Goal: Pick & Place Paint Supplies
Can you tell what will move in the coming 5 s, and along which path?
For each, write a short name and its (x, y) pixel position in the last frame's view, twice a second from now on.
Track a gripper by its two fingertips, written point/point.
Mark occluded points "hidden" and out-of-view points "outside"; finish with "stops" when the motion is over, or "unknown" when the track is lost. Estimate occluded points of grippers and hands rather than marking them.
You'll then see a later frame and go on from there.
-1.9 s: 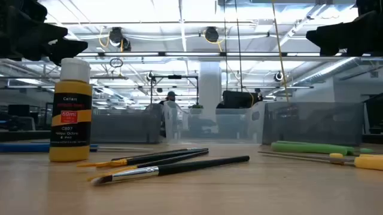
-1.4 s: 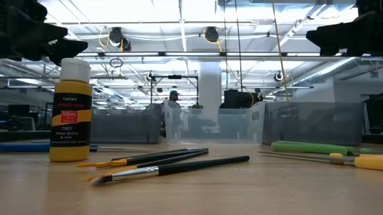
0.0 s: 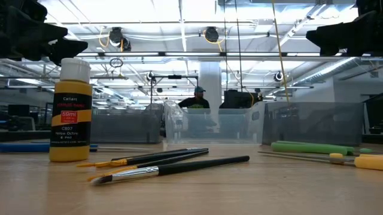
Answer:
robot's right gripper: (313, 50)/(305, 51) (313, 50)/(305, 51) (313, 50)/(305, 52) (313, 50)/(305, 52) (313, 50)/(305, 51) (320, 1)/(310, 13) outside/(314, 4) outside outside/(372, 30) outside outside

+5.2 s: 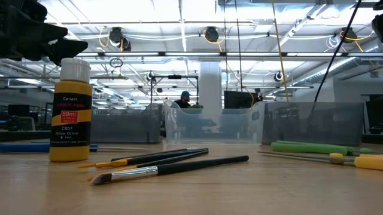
brown paint bottle: hidden hidden hidden hidden (367, 70) (311, 61) (267, 54) (276, 62) (322, 93) (321, 114) (319, 119)
robot's right gripper: outside outside outside outside (378, 51)/(378, 54) (318, 48)/(318, 51) (266, 34)/(267, 40) (285, 49)/(288, 52) (324, 81)/(327, 81) (319, 102)/(323, 102) (319, 105)/(323, 104)

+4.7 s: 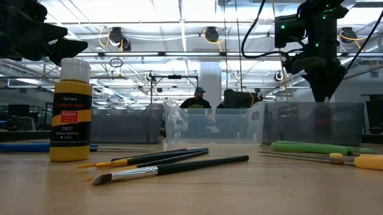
robot's right gripper: (321, 104)/(325, 104) (317, 105)/(322, 104) (312, 104)/(317, 104) (313, 92)/(319, 93) outside outside outside outside outside outside outside/(336, 4)

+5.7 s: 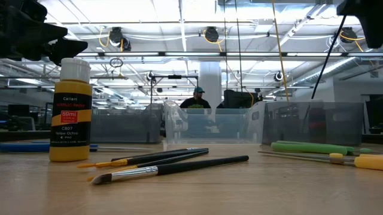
robot's right gripper: outside/(375, 53) outside/(382, 76) outside outside/(382, 90) outside outside outside outside outside outside outside/(377, 71)

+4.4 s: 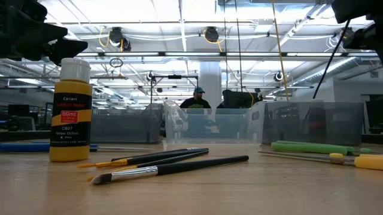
red paint bottle: hidden (382, 90) (372, 84) (350, 79) (338, 75) (338, 81) (342, 93) (341, 101) (339, 109) (339, 118) (342, 120)
robot's right gripper: outside outside/(381, 72) (374, 65)/(364, 69) (350, 60)/(344, 65) (327, 51)/(324, 55) (331, 63)/(329, 64) (343, 84)/(341, 86) (341, 97)/(339, 98) (335, 97)/(333, 99) (334, 103)/(332, 105) (337, 107)/(335, 108)

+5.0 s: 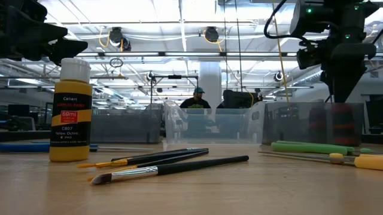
robot's left gripper: (87, 45)/(66, 31) (87, 45)/(66, 31) (87, 45)/(66, 31) (87, 45)/(66, 31) (87, 45)/(66, 32) (87, 45)/(66, 32) (87, 45)/(66, 31) (87, 45)/(66, 31) (87, 45)/(66, 31) (88, 37)/(67, 23) (91, 35)/(76, 8)
robot's right gripper: (337, 107)/(335, 108) (340, 106)/(337, 108) (333, 93)/(331, 96) (303, 65)/(301, 72) outside/(288, 7) outside/(295, 4) (305, 16)/(300, 21) (313, 29)/(305, 34) (313, 34)/(305, 40) stops

